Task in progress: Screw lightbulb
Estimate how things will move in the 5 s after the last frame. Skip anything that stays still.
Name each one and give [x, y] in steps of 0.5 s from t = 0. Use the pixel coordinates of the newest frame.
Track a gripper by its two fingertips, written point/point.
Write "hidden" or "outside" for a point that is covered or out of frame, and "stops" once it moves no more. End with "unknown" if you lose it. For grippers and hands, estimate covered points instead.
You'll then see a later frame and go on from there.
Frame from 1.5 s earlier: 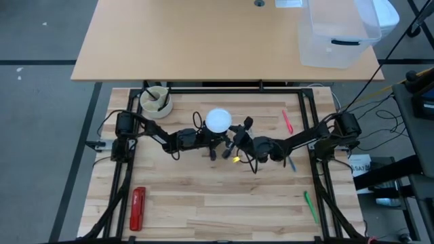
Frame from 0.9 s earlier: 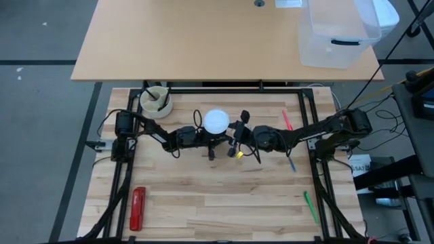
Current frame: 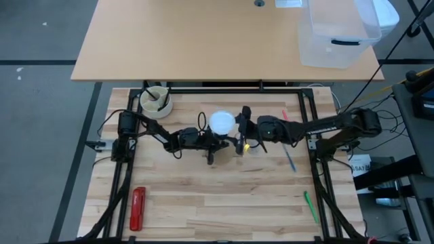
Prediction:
white light bulb: [222, 123] [221, 123] [221, 123] [220, 123] [220, 123] [219, 125] [219, 128] [221, 130] [219, 132] stops
lamp socket with round wooden base: [219, 146] [219, 147] [219, 147] [219, 147] [219, 147] [218, 148] [219, 152] [220, 156] stops
robot's left gripper: [227, 148]/[227, 149] [227, 147]/[227, 148] [227, 146]/[227, 147] [227, 146]/[227, 147] [227, 145]/[227, 147] [227, 146]/[227, 147] [227, 151]/[227, 152] [226, 156]/[226, 157] stops
robot's right gripper: [221, 134]/[224, 120] [226, 142]/[229, 127] [225, 142]/[231, 128] [217, 136]/[225, 120] [208, 133]/[216, 117] [208, 130]/[212, 121] [210, 135]/[211, 126] [213, 138]/[211, 129] [211, 143]/[208, 133] [211, 145]/[207, 130] [214, 145]/[212, 129]

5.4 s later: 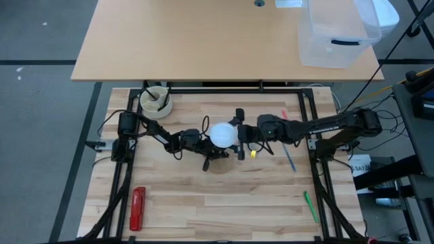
robot's left gripper: [227, 157]/[227, 158] [227, 156]/[227, 157] [227, 156]/[227, 157] [228, 156]/[227, 157] [227, 156]/[227, 157] [228, 155]/[227, 156] [228, 154]/[228, 156] [229, 153]/[228, 163] [224, 151]/[223, 161] [211, 152]/[210, 164] [203, 136]/[203, 149]
robot's right gripper: [218, 144]/[218, 128] [222, 146]/[223, 130] [221, 148]/[221, 129] [227, 139]/[229, 120] [222, 150]/[223, 131] [225, 148]/[228, 129] [238, 148]/[246, 131] [250, 151]/[261, 139] [250, 148]/[262, 135] [243, 154]/[252, 139] [234, 151]/[239, 136]

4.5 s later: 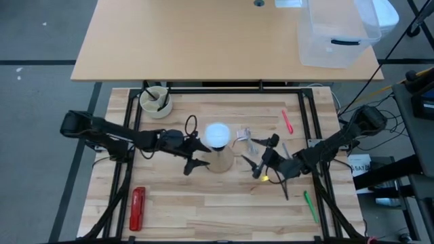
robot's left gripper: [211, 152]/[210, 164] [203, 136]/[203, 149] [205, 138]/[205, 143] [205, 133]/[205, 138] [205, 132]/[205, 138] [205, 132]/[205, 138] [205, 134]/[205, 140] [205, 138]/[205, 144] [213, 143]/[212, 149] [208, 136]/[208, 140] [206, 135]/[206, 139]
robot's right gripper: [243, 154]/[252, 139] [234, 151]/[239, 136] [230, 149]/[232, 140] [222, 148]/[223, 139] [225, 144]/[226, 144] [226, 143]/[226, 142] [226, 140]/[226, 140] [226, 136]/[226, 136] [226, 135]/[226, 135] [226, 143]/[226, 143] [228, 148]/[228, 148]

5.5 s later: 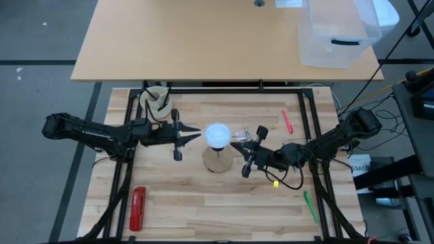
robot's left gripper: [200, 131]/[201, 135] [201, 134]/[202, 138] [205, 136]/[205, 141] [205, 140]/[204, 145] [205, 143]/[205, 147] [203, 146]/[202, 150] [200, 132]/[200, 132] [201, 135]/[201, 135] [204, 138]/[204, 138] [205, 142]/[205, 143] [204, 145]/[204, 145]
robot's right gripper: [231, 143]/[231, 143] [231, 140]/[231, 140] [231, 138]/[231, 138] [231, 134]/[231, 134] [231, 130]/[231, 130] [232, 128]/[232, 128] [233, 142]/[233, 142] [231, 140]/[231, 140] [231, 136]/[231, 136] [231, 132]/[231, 132] [232, 128]/[232, 128]

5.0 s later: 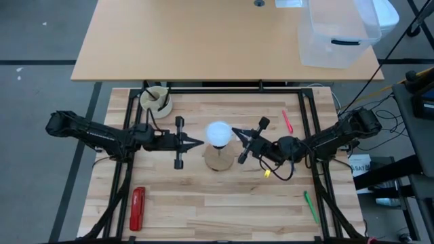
robot's left gripper: [204, 145]/[204, 145] [204, 129]/[204, 129] [205, 132]/[205, 132] [205, 140]/[205, 140] [203, 140]/[203, 140] [204, 127]/[204, 127] [205, 132]/[205, 132] [206, 146]/[206, 146] [205, 138]/[205, 138] [205, 126]/[205, 126] [206, 133]/[206, 133]
robot's right gripper: [232, 128]/[232, 128] [231, 143]/[231, 143] [230, 139]/[230, 139] [231, 135]/[231, 135] [231, 138]/[231, 138] [230, 145]/[230, 145] [230, 139]/[230, 139] [230, 133]/[230, 133] [230, 141]/[230, 141] [230, 145]/[230, 145] [230, 138]/[230, 138]

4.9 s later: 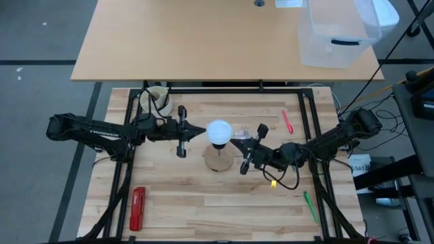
robot's left gripper: [206, 132]/[206, 132] [206, 141]/[206, 141] [204, 150]/[204, 150] [207, 130]/[207, 130] [209, 132]/[209, 132] [208, 150]/[208, 150] [206, 139]/[206, 139] [206, 135]/[206, 135] [206, 146]/[206, 146] [203, 135]/[203, 135] [206, 126]/[206, 126]

